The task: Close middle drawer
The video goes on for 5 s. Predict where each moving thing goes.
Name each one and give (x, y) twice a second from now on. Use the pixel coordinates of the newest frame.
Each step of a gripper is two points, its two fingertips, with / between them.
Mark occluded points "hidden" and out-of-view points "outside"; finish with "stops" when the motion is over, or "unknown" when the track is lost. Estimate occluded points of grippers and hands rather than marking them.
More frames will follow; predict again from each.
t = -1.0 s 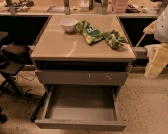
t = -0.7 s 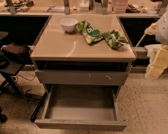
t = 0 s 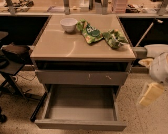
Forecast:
gray wooden drawer: (81, 107) (81, 107) (81, 107) (81, 107) (81, 107) (81, 107) (81, 107) (81, 107) (81, 107) (81, 106) (81, 101)
robot gripper: (139, 62)/(139, 106) (136, 83)/(131, 123) (134, 95)/(127, 132) (130, 104)/(124, 133) (125, 112)/(119, 133) (121, 119)/(114, 133) outside outside outside (106, 129)/(100, 133) (104, 121)/(98, 133)

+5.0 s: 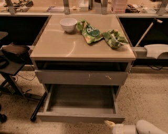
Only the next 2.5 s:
gray wooden drawer: (81, 101) (82, 97) (82, 93) (82, 89) (83, 85) (83, 84)
robot gripper: (104, 121)/(98, 133) (104, 116)/(97, 132) (103, 111)/(95, 130) (100, 105)/(92, 127) (94, 100)/(86, 119) (86, 94)/(78, 112)

